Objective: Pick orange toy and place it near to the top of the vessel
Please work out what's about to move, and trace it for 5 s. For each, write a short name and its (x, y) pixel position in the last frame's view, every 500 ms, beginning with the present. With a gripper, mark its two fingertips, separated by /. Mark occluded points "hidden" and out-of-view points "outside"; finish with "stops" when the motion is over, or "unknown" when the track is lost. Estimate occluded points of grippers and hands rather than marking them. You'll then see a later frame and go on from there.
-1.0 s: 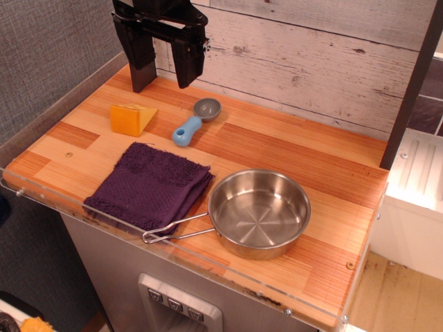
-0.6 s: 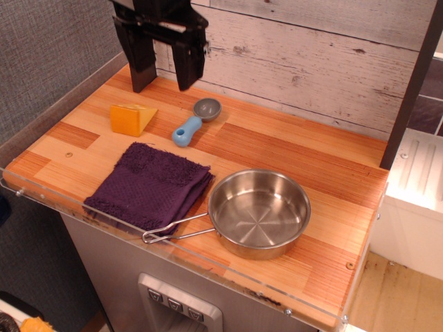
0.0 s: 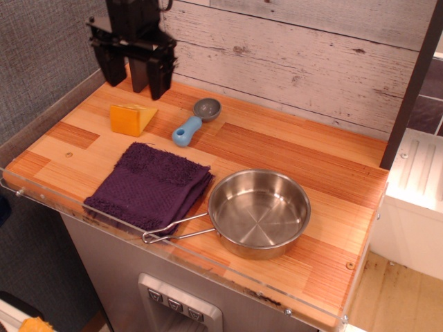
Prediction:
orange toy cheese wedge: (132, 119) (132, 119) (132, 119) (130, 118) (132, 117) (166, 73) (263, 93) (295, 145) (297, 164) stops
black robot gripper: (114, 85)/(156, 99) (96, 98)/(136, 112) (92, 110)/(132, 122) (99, 115)/(137, 127) (105, 118)/(137, 129) (140, 74)/(175, 85) (232, 90)/(269, 107) (265, 141)/(302, 158) (267, 160)/(309, 180) (219, 124)/(264, 143) (171, 88)/(219, 107)

